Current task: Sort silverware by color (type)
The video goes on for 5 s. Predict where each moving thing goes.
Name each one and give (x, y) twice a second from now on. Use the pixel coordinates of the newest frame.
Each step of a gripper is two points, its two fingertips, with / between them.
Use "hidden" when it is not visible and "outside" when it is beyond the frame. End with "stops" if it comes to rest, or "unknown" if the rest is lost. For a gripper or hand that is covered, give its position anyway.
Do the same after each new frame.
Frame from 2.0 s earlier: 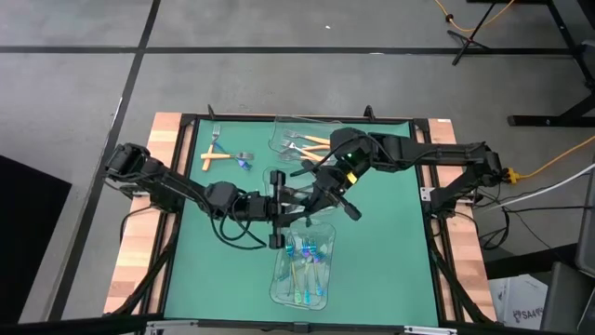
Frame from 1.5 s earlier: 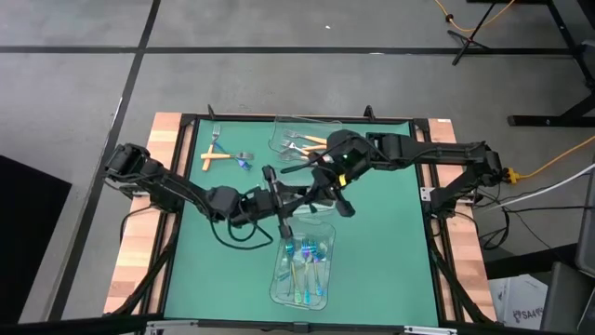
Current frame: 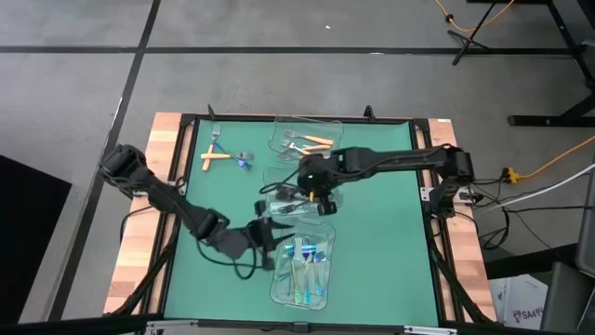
wooden-handled fork: (227, 155) (227, 155) (227, 155) (227, 155) (227, 155) (227, 155) (227, 155) (226, 155) (225, 155) (225, 155) (238, 149)
robot's left gripper: (294, 227)/(295, 233) (278, 240)/(278, 247) (260, 200)/(261, 206) (242, 168)/(245, 173) (234, 150)/(237, 154) (231, 143)/(233, 147) (227, 154)/(228, 157) (226, 152)/(227, 156) (224, 156)/(225, 160) (224, 157)/(225, 159) (238, 154)/(239, 156)
robot's right gripper: (309, 191)/(309, 191) (308, 197)/(308, 197) (307, 200)/(307, 200) (305, 201)/(304, 197) (311, 196)/(310, 191) (320, 180)/(319, 174) (324, 178)/(323, 173) (325, 179)/(324, 173) (325, 179)/(324, 173) (336, 174)/(335, 168) (350, 166)/(349, 160)

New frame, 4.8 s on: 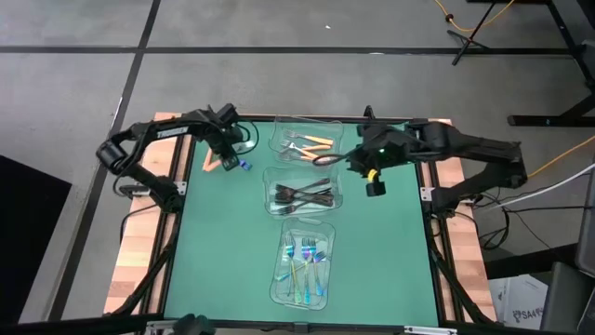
wooden-handled fork: (230, 156) (251, 139) (268, 153) (281, 166) (279, 173) (277, 176) (277, 175) (277, 174) (278, 174) (292, 160) (309, 133)
robot's left gripper: (231, 157)/(232, 159) (256, 145)/(256, 147) (283, 150)/(283, 153) (286, 163)/(286, 166) (284, 171)/(284, 174) (282, 179)/(282, 183) (283, 170)/(283, 174) (283, 170)/(283, 174) (284, 169)/(284, 178) (284, 175)/(284, 185) (275, 184)/(276, 193)
robot's right gripper: (348, 168)/(347, 162) (337, 152)/(338, 146) (310, 143)/(311, 137) (295, 169)/(293, 161) (286, 182)/(284, 168) (275, 191)/(272, 177) (274, 187)/(272, 178) (273, 181)/(273, 179) (274, 182)/(274, 181) (290, 170)/(290, 169) (307, 136)/(308, 134)

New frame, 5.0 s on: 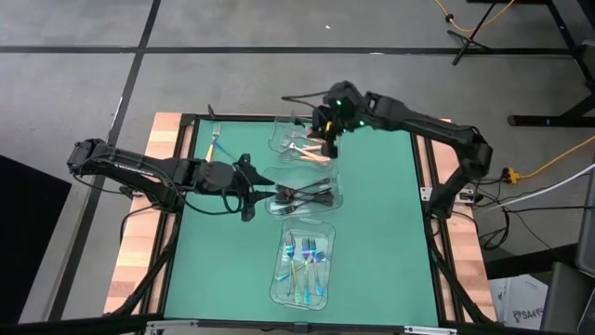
wooden-handled fork: (309, 133) (308, 135) (308, 138) (308, 140) (307, 145) stops
robot's left gripper: (275, 184)/(276, 193) (274, 185)/(275, 194) (274, 185)/(275, 194) (274, 185)/(275, 194) (271, 185)/(272, 193) (265, 172)/(267, 180) (261, 153)/(264, 161) (259, 146)/(260, 153) (247, 152)/(248, 159) (237, 150)/(237, 156) (235, 155)/(233, 160)
robot's right gripper: (307, 136)/(308, 134) (311, 140)/(311, 138) (311, 145)/(311, 143) (311, 145)/(311, 143) (311, 146)/(312, 142) (311, 147)/(312, 141) (320, 146)/(321, 140) (341, 166)/(341, 158) (359, 178)/(359, 170) stops

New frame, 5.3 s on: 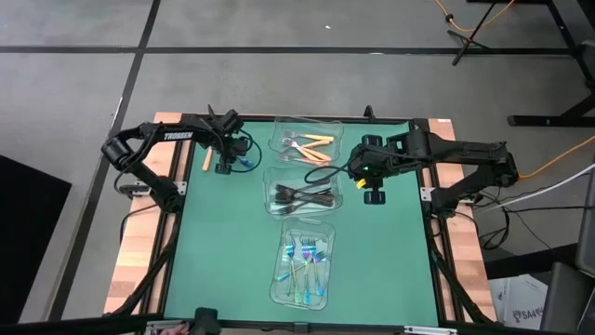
iridescent blue fork: (233, 156) (233, 155) (235, 153) (240, 150) (250, 148) (266, 192) (275, 218) (283, 239) (291, 260) stops
wooden-handled fork: (211, 147) (211, 147) (210, 162) stops
robot's left gripper: (237, 153)/(236, 159) (236, 157)/(236, 161) (241, 151)/(241, 152) (244, 148)/(244, 148) (254, 146)/(254, 146) (269, 187)/(270, 188) (292, 228)/(292, 228) (303, 259)/(303, 259) (294, 257)/(295, 257) stops
robot's right gripper: (358, 178)/(358, 170) (358, 178)/(358, 170) (358, 178)/(358, 170) (358, 178)/(358, 170) (358, 178)/(358, 170) (358, 178)/(358, 170) (377, 174)/(377, 165) (392, 175)/(392, 165) (392, 179)/(392, 169) (388, 185)/(388, 176) (376, 190)/(376, 181)

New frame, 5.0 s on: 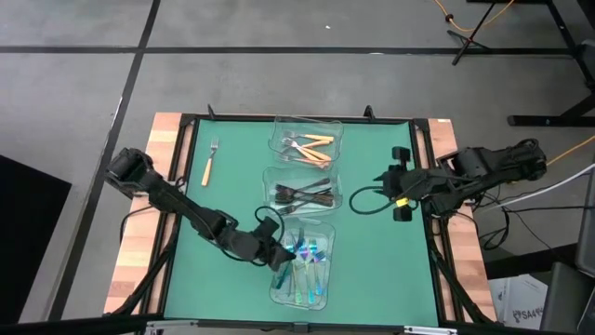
robot's left gripper: (294, 256)/(296, 257) (265, 204)/(267, 206) (230, 162)/(233, 163) (222, 149)/(225, 152) (209, 144)/(215, 148) (207, 150)/(213, 153) (211, 149)/(216, 152) (211, 150)/(216, 153) (208, 153)/(214, 157) stops
robot's right gripper: (376, 190)/(376, 181) (350, 193)/(350, 183) (339, 200)/(339, 191) (338, 201)/(338, 191) (335, 191)/(336, 182) stops

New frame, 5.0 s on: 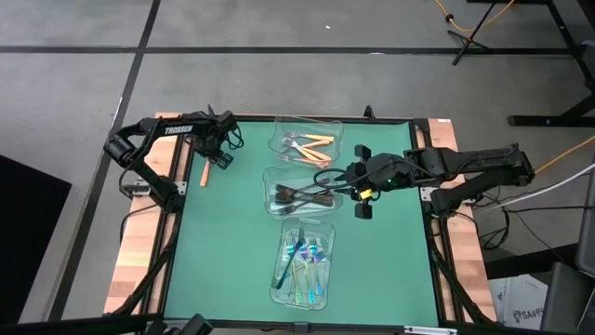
wooden-handled fork: (208, 163) (212, 164) (215, 165) (221, 162) (229, 157) (239, 149) (271, 133) (309, 126) (326, 127) (327, 130) (326, 133)
robot's left gripper: (207, 156)/(212, 160) (212, 160)/(215, 162) (217, 162)/(219, 164) (217, 162)/(221, 164) (220, 162)/(221, 162) (242, 147)/(242, 147) (270, 124)/(270, 124) (316, 124)/(316, 125) (331, 127)/(332, 128) (332, 133)/(333, 134) (332, 135)/(333, 136)
robot's right gripper: (335, 190)/(335, 181) (336, 190)/(336, 181) (336, 190)/(336, 181) (336, 190)/(337, 181) (336, 190)/(336, 181) (334, 188)/(335, 179) (335, 174)/(337, 166) (331, 159)/(335, 150) (331, 146)/(336, 138) (328, 151)/(332, 143) (329, 149)/(332, 144)

